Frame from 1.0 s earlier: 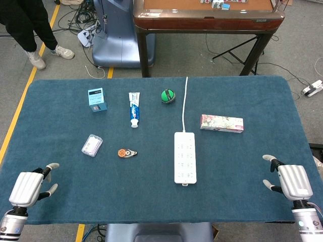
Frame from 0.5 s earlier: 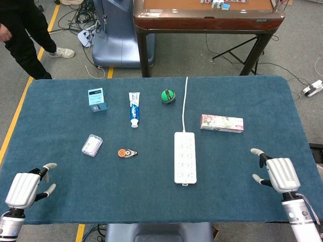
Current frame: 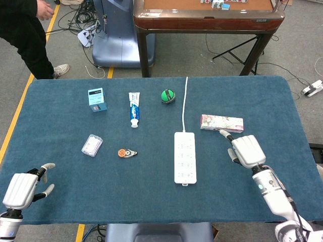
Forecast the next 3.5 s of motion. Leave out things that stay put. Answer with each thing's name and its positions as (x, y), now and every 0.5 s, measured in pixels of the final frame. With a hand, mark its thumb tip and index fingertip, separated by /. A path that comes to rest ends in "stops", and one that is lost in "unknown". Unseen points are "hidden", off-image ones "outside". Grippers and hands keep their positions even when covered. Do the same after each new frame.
right robot hand: (229, 150)/(221, 131) (207, 143)/(198, 131) (198, 145)/(190, 136) (194, 147)/(187, 138) (193, 147)/(186, 138) (192, 147)/(186, 138) (195, 145)/(187, 136) (198, 145)/(190, 135)

